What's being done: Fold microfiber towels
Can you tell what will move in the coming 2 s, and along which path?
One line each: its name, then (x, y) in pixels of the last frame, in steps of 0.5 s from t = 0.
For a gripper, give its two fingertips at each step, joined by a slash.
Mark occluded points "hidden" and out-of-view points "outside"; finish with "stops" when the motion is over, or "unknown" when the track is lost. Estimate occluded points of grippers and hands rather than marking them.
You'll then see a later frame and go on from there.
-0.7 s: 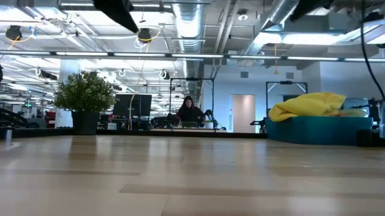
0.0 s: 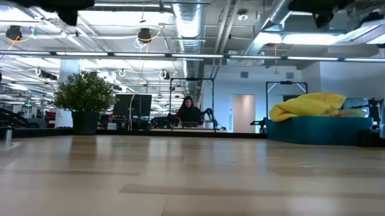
robot's left gripper: (98, 4)/(98, 4) (91, 20)/(91, 20) (96, 39)/(96, 39) (94, 42)/(94, 42) (94, 43)/(94, 43)
robot's right gripper: (290, 5)/(289, 6) (288, 26)/(288, 27) (296, 37)/(295, 38) (300, 51)/(300, 52) (304, 64)/(302, 65)

